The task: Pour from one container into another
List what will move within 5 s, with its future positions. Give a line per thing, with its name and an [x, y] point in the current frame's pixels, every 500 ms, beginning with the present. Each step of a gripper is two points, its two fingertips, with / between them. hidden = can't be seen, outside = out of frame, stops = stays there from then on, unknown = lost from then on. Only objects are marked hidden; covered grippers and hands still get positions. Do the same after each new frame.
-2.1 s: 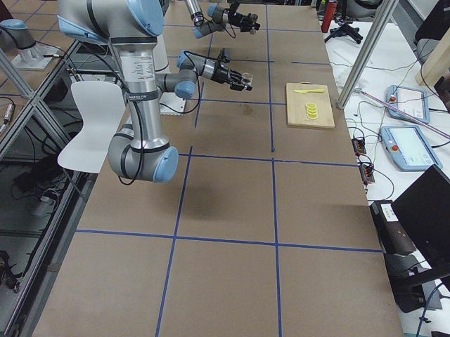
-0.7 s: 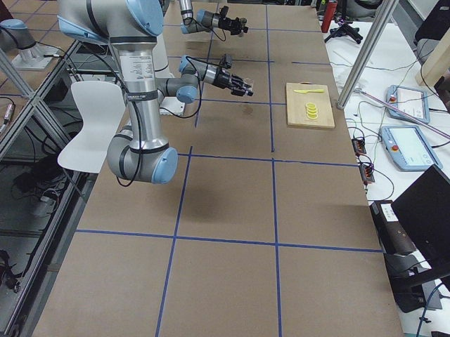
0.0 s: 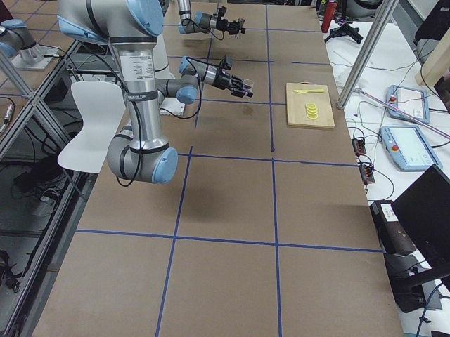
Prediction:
metal jigger: [238, 29] [237, 34] [235, 38] stops
robot's left gripper: [245, 34]/[244, 36] [244, 40]/[243, 41] [242, 45]/[242, 46] [242, 46]/[241, 48] [242, 46]/[241, 48] [242, 46]/[241, 48] [242, 46]/[241, 48] [242, 45]/[240, 49] [242, 41]/[238, 48] [240, 38]/[236, 45] [235, 40]/[230, 46]

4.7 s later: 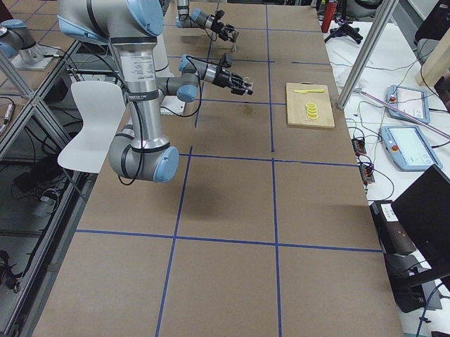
clear glass cup: [247, 85] [247, 85] [247, 85] [247, 85] [247, 86] [247, 90] [246, 103] [243, 120] [240, 132] [238, 141] [236, 150]
robot's left gripper: [238, 38]/[234, 45] [233, 39]/[228, 44] [234, 27]/[229, 33] [238, 19]/[234, 25] [247, 14]/[243, 21] [268, 11]/[265, 19] [278, 9]/[276, 17] [278, 8]/[277, 15] [279, 6]/[278, 12] stops
robot's right gripper: [252, 88]/[252, 94] [252, 88]/[252, 94] [252, 88]/[252, 94] [252, 88]/[253, 94] [252, 89]/[253, 94] [252, 94]/[252, 100] [251, 104]/[251, 110] [248, 120]/[248, 127] [246, 135]/[246, 142] [243, 145]/[243, 152] [242, 147]/[242, 154]

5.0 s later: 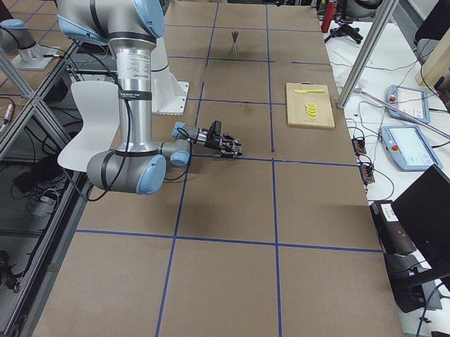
robot's left gripper: [278, 5]/[278, 11] [279, 5]/[278, 11] [279, 5]/[278, 11] [279, 5]/[278, 10] [279, 4]/[278, 10] [279, 4]/[279, 10] [278, 4]/[277, 10] [278, 5]/[277, 11] [276, 6]/[276, 12] [271, 2]/[269, 8] outside/[258, 5]
robot's right gripper: [242, 147]/[242, 154] [242, 148]/[242, 155] [241, 144]/[240, 157] [240, 143]/[240, 157] [236, 143]/[236, 157] [226, 143]/[226, 157] [220, 153]/[221, 168] [227, 163]/[229, 179] [248, 172]/[250, 189] [260, 191]/[266, 210] [241, 207]/[249, 229]

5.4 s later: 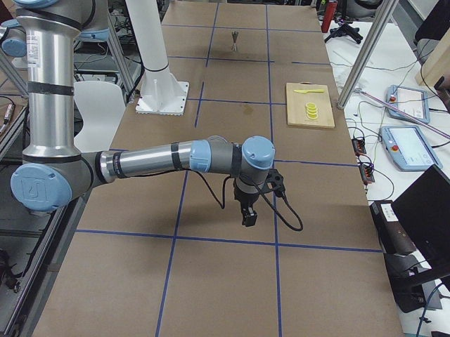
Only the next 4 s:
robot's right gripper: [238, 200]/[245, 223] [237, 212]/[244, 236] [238, 213]/[245, 237] stops

